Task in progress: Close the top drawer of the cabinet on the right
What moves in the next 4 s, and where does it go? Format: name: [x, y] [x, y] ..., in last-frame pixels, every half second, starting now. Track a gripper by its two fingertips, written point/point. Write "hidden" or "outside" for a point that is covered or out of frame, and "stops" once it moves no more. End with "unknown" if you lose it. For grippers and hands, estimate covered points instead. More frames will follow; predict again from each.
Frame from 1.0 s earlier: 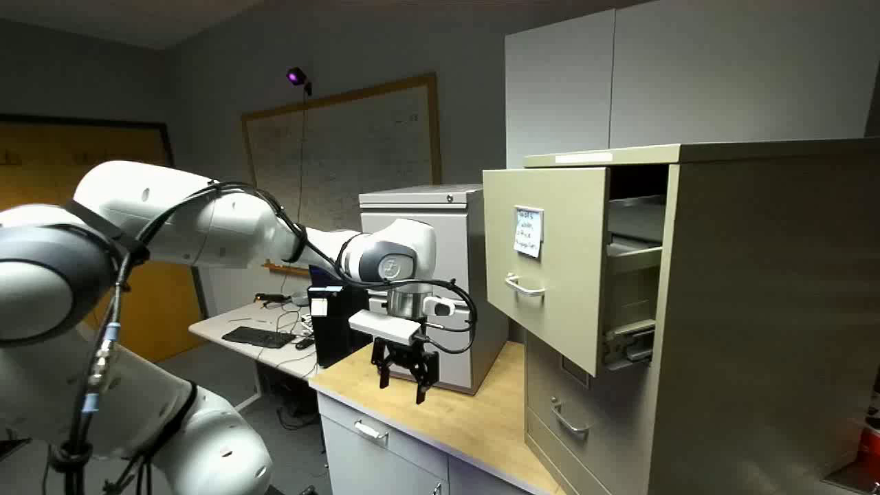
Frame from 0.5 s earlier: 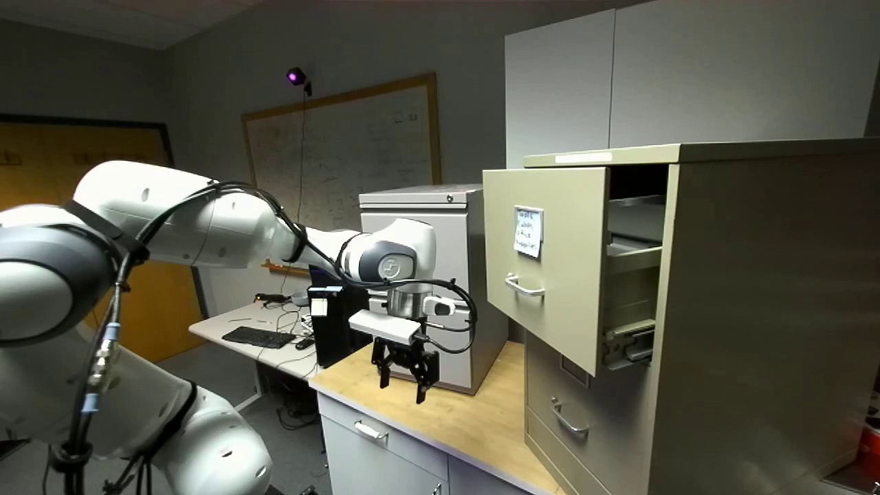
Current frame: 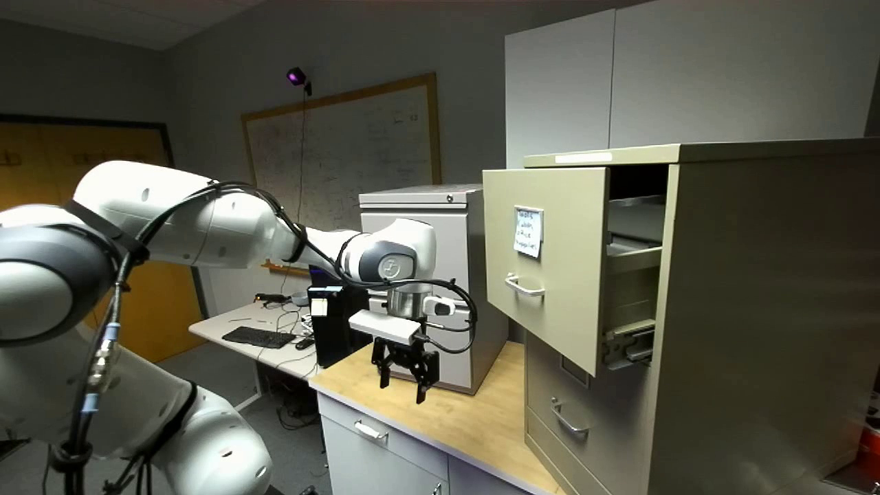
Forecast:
gripper: [419, 403]/[385, 389] [420, 403]/[386, 390] [436, 375]/[405, 373] [437, 332]/[427, 336] [450, 296]/[450, 296] [466, 256]/[466, 256] [492, 231]/[492, 231] [506, 231]/[506, 231] [521, 235]/[521, 235]

